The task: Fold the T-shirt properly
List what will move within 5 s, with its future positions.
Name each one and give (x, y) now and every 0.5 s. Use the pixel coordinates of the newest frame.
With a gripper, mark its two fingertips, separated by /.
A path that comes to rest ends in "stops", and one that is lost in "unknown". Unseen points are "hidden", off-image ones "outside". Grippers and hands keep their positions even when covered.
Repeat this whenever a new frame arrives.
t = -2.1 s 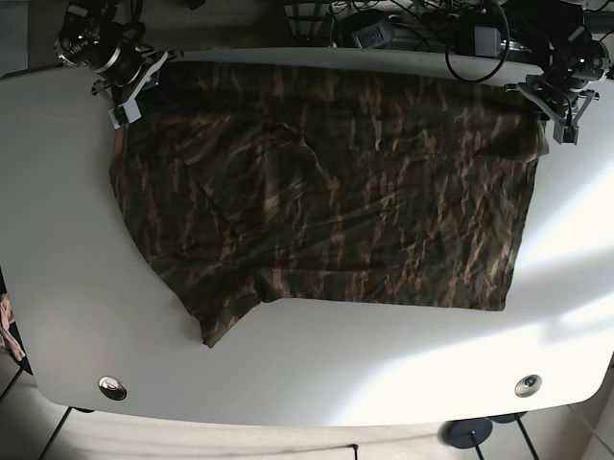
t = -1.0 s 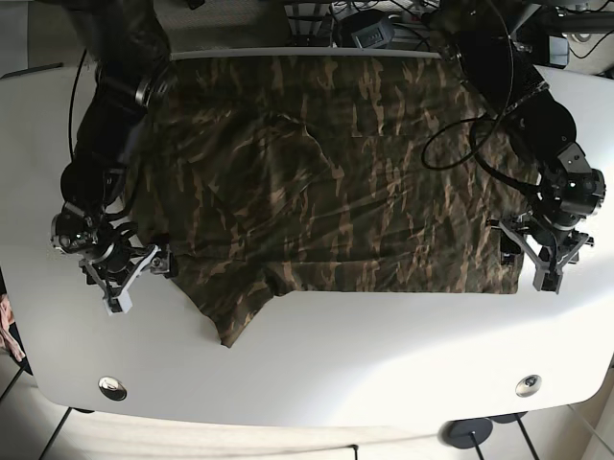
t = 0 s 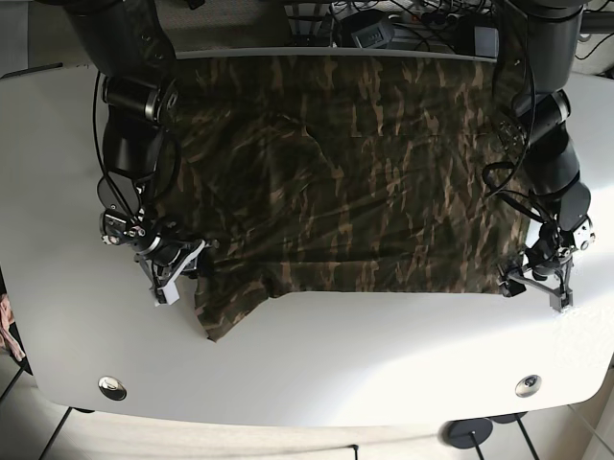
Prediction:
camouflage T-shirt: (326, 177) (326, 177) (323, 177) (321, 177) (322, 172) (324, 168) (324, 168) (324, 176) (327, 165) (331, 147) (334, 136)
robot's left gripper: (538, 282)/(510, 294) (505, 277)/(482, 282) (491, 303)/(490, 303) (492, 273)/(490, 273) (503, 255)/(502, 255) (502, 256)/(501, 256) (502, 256)/(501, 256) (504, 268)/(503, 268) (514, 226)/(512, 226) (524, 182)/(521, 182) (549, 189)/(511, 178)
robot's right gripper: (208, 269)/(199, 270) (208, 269)/(202, 269) (176, 283)/(174, 283) (148, 263)/(146, 264) (137, 216)/(135, 217) (199, 260)/(161, 265) (230, 259)/(196, 263) (176, 286)/(174, 287) (156, 193)/(153, 195) (182, 140)/(143, 155) (198, 161)/(160, 174)

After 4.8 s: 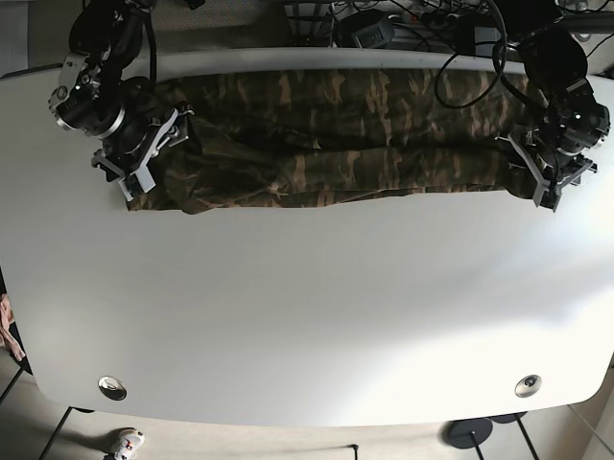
robot's left gripper: (541, 184)/(516, 176) (535, 158)/(506, 151) (539, 154)/(510, 149) (551, 158)/(523, 153) (551, 158)/(523, 153) (550, 158)/(523, 153) (550, 158)/(523, 153) (550, 158)/(522, 153) (551, 158)/(523, 154) (561, 175)/(532, 169) (546, 156)/(516, 148)
robot's right gripper: (196, 159)/(156, 175) (187, 165)/(151, 177) (183, 167)/(181, 168) (175, 134)/(154, 139) (227, 135)/(191, 146) (225, 143)/(188, 157) (239, 146)/(204, 156) (228, 152)/(227, 153) (202, 111)/(201, 112) (192, 110)/(163, 125) (236, 131)/(229, 135)

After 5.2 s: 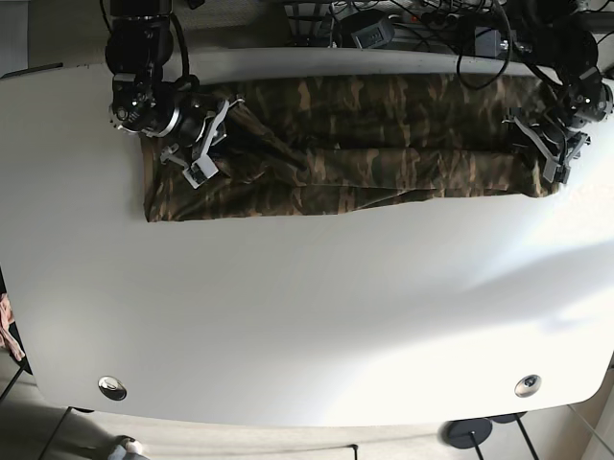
camouflage T-shirt: (343, 145) (337, 160) (331, 176) (331, 182) (332, 182) (312, 184) (280, 187) stops
robot's left gripper: (537, 158)/(509, 151) (529, 199)/(502, 193) (560, 219)/(531, 215) (558, 162)/(531, 171) (533, 185)/(508, 193) (517, 200)/(514, 200) (363, 213)/(359, 212) (304, 228)/(276, 215) (376, 238)/(346, 227) (412, 208)/(411, 207) (400, 196)/(400, 196)
robot's right gripper: (238, 147)/(232, 150) (196, 203)/(190, 205) (197, 198)/(191, 201) (210, 198)/(204, 200) (210, 198)/(204, 201) (210, 198)/(204, 201) (211, 198)/(205, 201) (211, 198)/(205, 200) (214, 198)/(208, 201) (197, 231)/(158, 245) (136, 204)/(104, 193)

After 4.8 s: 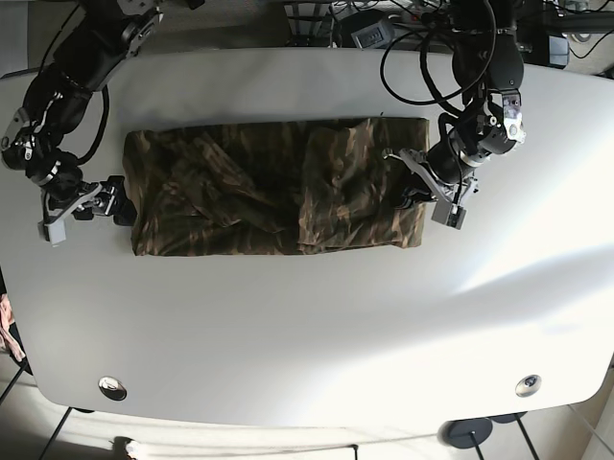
camouflage T-shirt: (277, 187) (279, 187) (286, 185) (269, 189) (300, 193) (333, 196) (347, 199) (347, 196) (347, 195) (353, 195) (374, 193)
robot's left gripper: (400, 207)/(400, 207) (401, 196)/(400, 195) (402, 216)/(402, 216) (418, 198)/(418, 197) (410, 198)/(409, 198) (399, 200)/(398, 200) (399, 199)/(399, 199) (400, 202)/(400, 202) (412, 208)/(412, 208) (446, 221)/(445, 221) (484, 223)/(483, 223)
robot's right gripper: (130, 221)/(93, 215) (176, 204)/(144, 197) (181, 197)/(179, 196) (169, 212)/(167, 212) (221, 218)/(218, 219) (362, 208)/(360, 210) (402, 227)/(399, 229) (411, 223)/(364, 258) (363, 158)/(322, 185) (383, 178)/(380, 181) (456, 174)/(430, 197)

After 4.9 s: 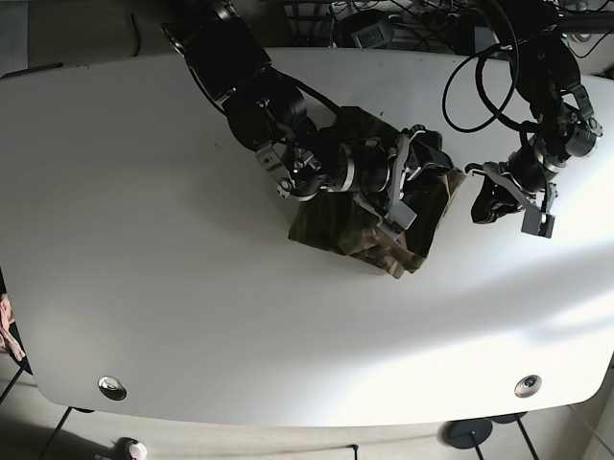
camouflage T-shirt: (374, 193) (376, 192) (374, 192) (370, 198) (369, 198) (366, 200) (365, 200) (366, 204) stops
robot's left gripper: (481, 225)/(480, 225) (455, 193)/(455, 193) (390, 164)/(390, 164) (419, 216)/(419, 216) (444, 180)/(444, 180) (491, 245)/(491, 245) (419, 169)/(419, 169) (424, 167)/(424, 166) (460, 231)/(459, 231) (442, 194)/(442, 193) (482, 228)/(482, 228)
robot's right gripper: (444, 171)/(432, 181) (394, 224)/(355, 253) (332, 234)/(325, 236) (311, 241)/(303, 244) (329, 193)/(321, 197) (315, 192)/(308, 196) (312, 242)/(305, 245) (303, 241)/(296, 244) (346, 197)/(339, 202) (353, 163)/(347, 167) (356, 161)/(349, 167)

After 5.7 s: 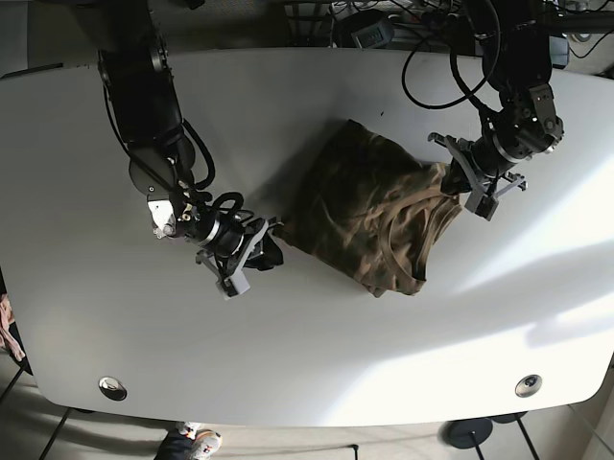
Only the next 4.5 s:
camouflage T-shirt: (367, 209) (376, 212) (388, 208) (403, 205) (445, 209) (562, 172) (609, 158) stops
robot's left gripper: (449, 193)/(448, 193) (445, 246)/(445, 246) (468, 315)/(468, 315) (403, 264)/(369, 257) (460, 212)/(429, 206) (604, 162)/(580, 154) outside/(602, 182) (535, 231)/(505, 221) (456, 104)/(426, 100) outside
robot's right gripper: (280, 261)/(273, 264) (297, 218)/(290, 222) (316, 169)/(309, 174) (270, 189)/(262, 194) (251, 201)/(243, 205) (251, 201)/(243, 205) (250, 200)/(242, 205) (198, 206)/(189, 209) (176, 112)/(167, 115) outside

